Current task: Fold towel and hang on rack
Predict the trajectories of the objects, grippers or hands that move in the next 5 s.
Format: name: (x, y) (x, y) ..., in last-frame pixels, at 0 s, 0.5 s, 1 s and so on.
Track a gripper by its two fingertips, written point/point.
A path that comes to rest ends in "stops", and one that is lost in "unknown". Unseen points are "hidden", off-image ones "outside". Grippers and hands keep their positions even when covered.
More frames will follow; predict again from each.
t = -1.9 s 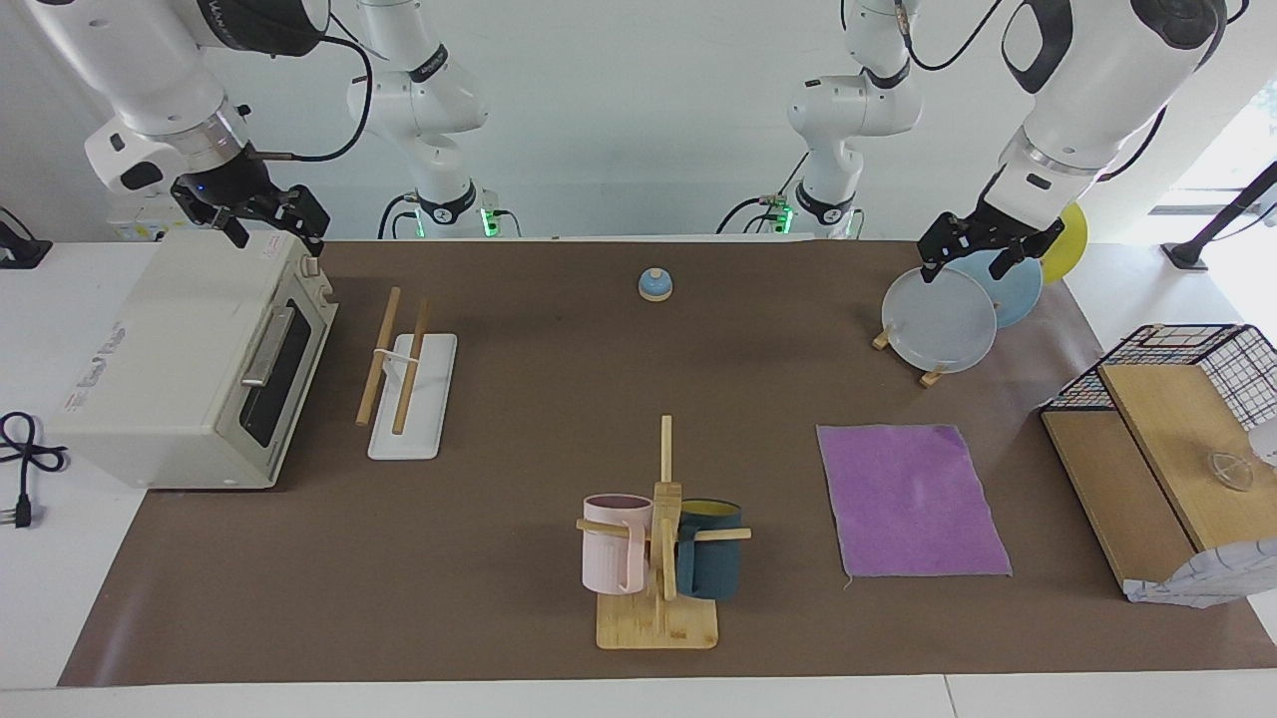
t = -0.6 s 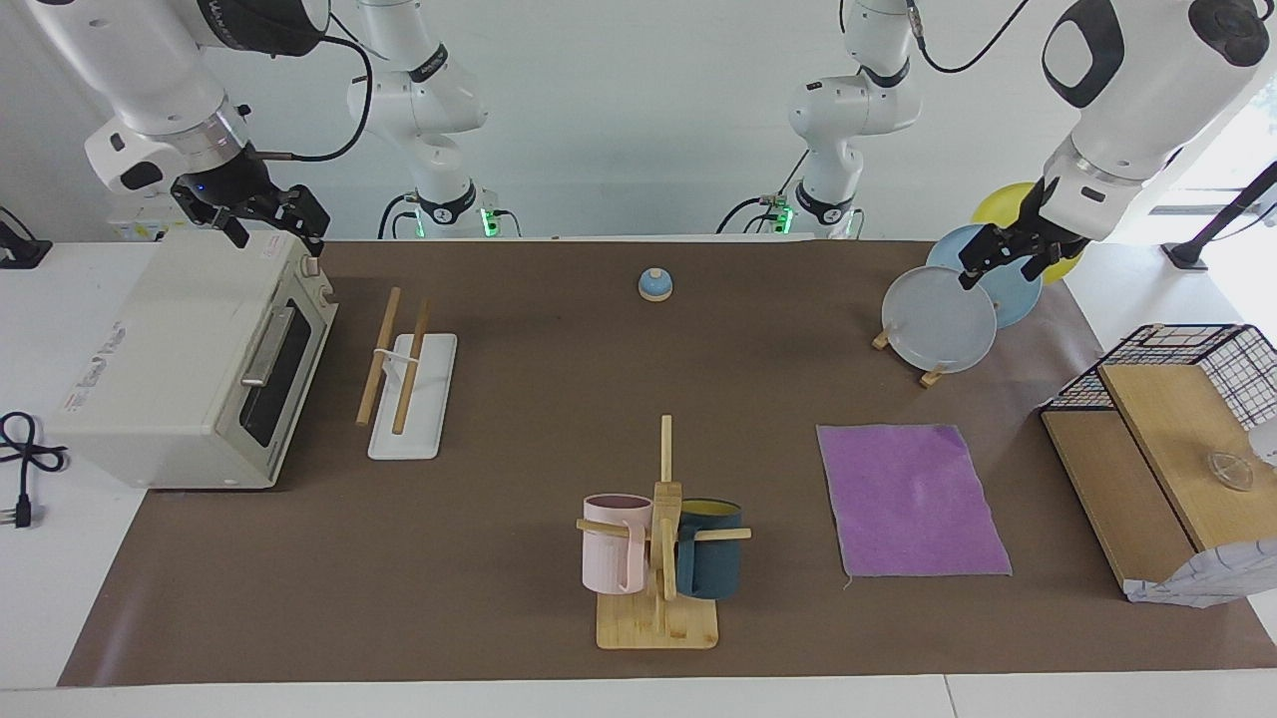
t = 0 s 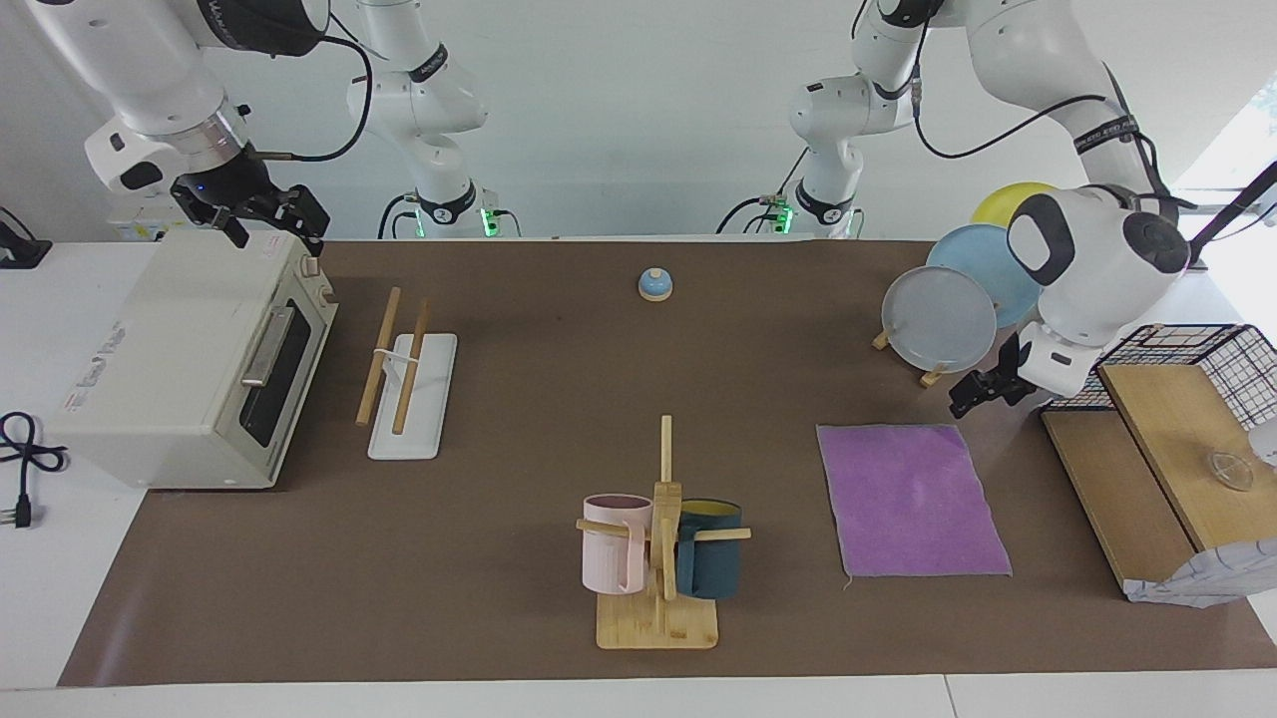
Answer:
purple and gray towel: (912, 499) (912, 499) (912, 499) (912, 499) (912, 499) (912, 499) (908, 499) (873, 496) (862, 487) stops
robot's left gripper: (960, 412)/(1009, 400) (946, 441)/(989, 428) (946, 438)/(973, 430) (954, 436)/(965, 433) (957, 433)/(958, 433) (962, 431)/(963, 431) (919, 429)/(920, 429) (821, 421)/(822, 421) (815, 417)/(840, 419) (865, 418)/(918, 419) (854, 433)/(901, 435)

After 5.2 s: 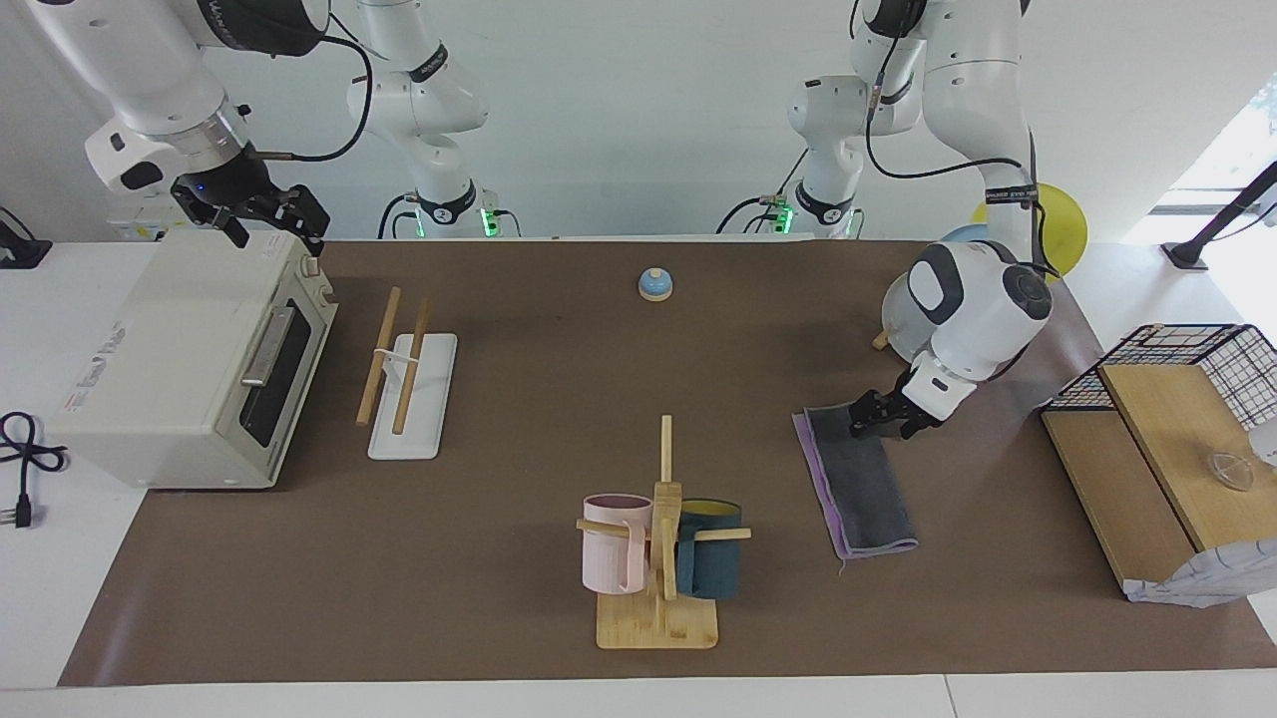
purple and gray towel: (856, 483) (856, 483) (855, 482) (854, 481) (852, 481) (856, 485) (875, 456) (861, 428) (812, 389) (803, 376) (769, 350)
robot's left gripper: (857, 437)/(904, 438) (849, 440)/(894, 441) (846, 442)/(881, 444) (852, 445)/(871, 445) (860, 446)/(864, 446) (866, 446)/(867, 446) (880, 430)/(881, 430) (864, 410)/(865, 409) (835, 381)/(835, 380) (822, 351)/(821, 350) (795, 329)/(794, 328)
robot's right gripper: (246, 242)/(316, 250) (246, 242)/(316, 250) (246, 242)/(316, 250) (246, 242)/(316, 250) (246, 242)/(316, 250) (246, 242)/(316, 250) (246, 242)/(316, 250) (246, 242)/(316, 250) (268, 253)/(335, 255) (455, 251)/(493, 262) (589, 254)/(598, 279)

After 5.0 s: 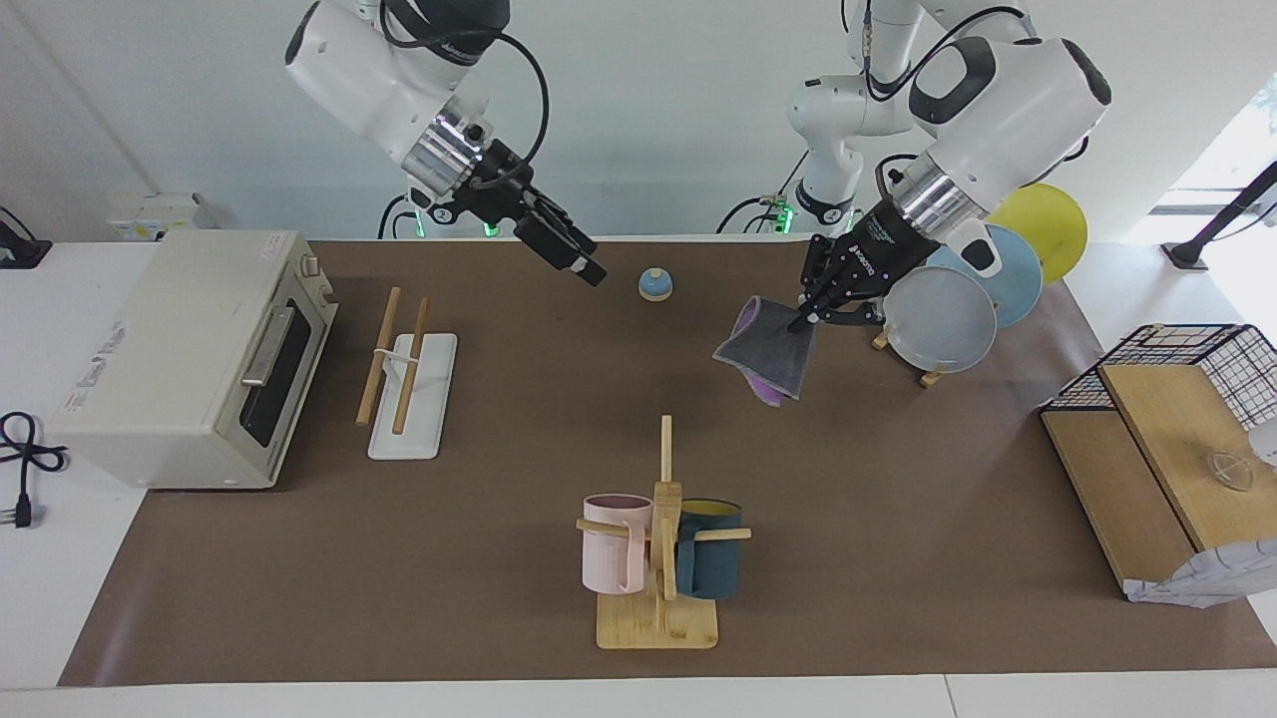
purple and gray towel: (768, 349) (743, 342) (716, 337) (721, 337) (722, 337) (722, 337) (722, 337) (719, 338) (698, 353) (637, 370) (526, 392)
robot's left gripper: (794, 329)/(793, 327) (735, 312)/(734, 311) (734, 312)/(733, 311) (733, 312)/(732, 311) (734, 310)/(733, 309) (734, 310)/(733, 309) (734, 310)/(733, 309) (733, 310)/(732, 309) (743, 321)/(729, 301) (775, 337)/(741, 285) (862, 356)/(843, 310)
robot's right gripper: (593, 254)/(601, 279) (673, 280)/(682, 307) (686, 303)/(695, 332) (682, 312)/(689, 340) (697, 305)/(706, 332) (696, 336)/(705, 365) (713, 344)/(721, 360) (718, 354)/(718, 355) (691, 364)/(692, 365) (641, 364)/(643, 365) (507, 360)/(509, 360)

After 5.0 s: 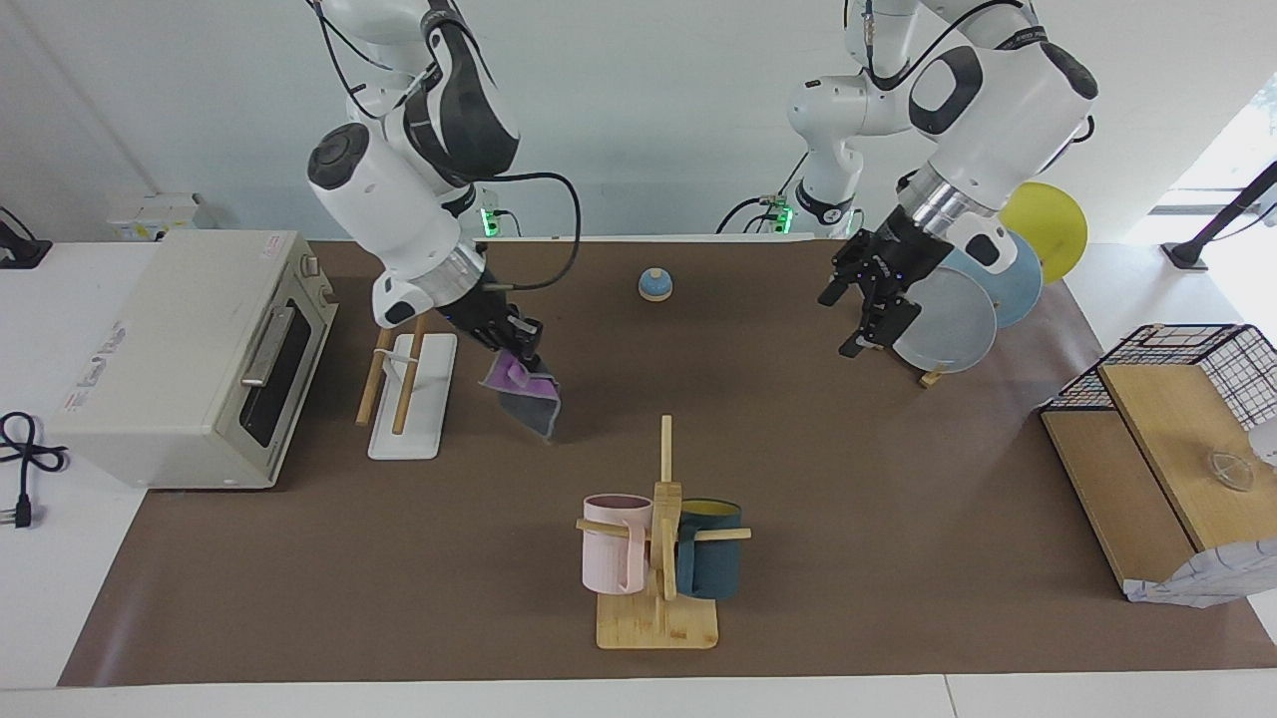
purple and gray towel: (523, 393) (439, 374) (394, 358) (387, 355) (393, 356) (407, 361) stops
robot's left gripper: (864, 356)/(845, 311) (904, 358)/(908, 324) (903, 343)/(938, 320) (913, 310)/(966, 298) (937, 273)/(1001, 269) (946, 265)/(1014, 264) (948, 272)/(1016, 271) stops
robot's right gripper: (504, 359)/(506, 360) (417, 353)/(419, 354) (356, 353)/(358, 353) (349, 350)/(351, 350) (342, 350)/(360, 351) (306, 342)/(364, 343) (278, 307)/(344, 307) (287, 300)/(357, 298) (275, 294)/(347, 292) (270, 286)/(343, 285) (265, 286)/(338, 286)

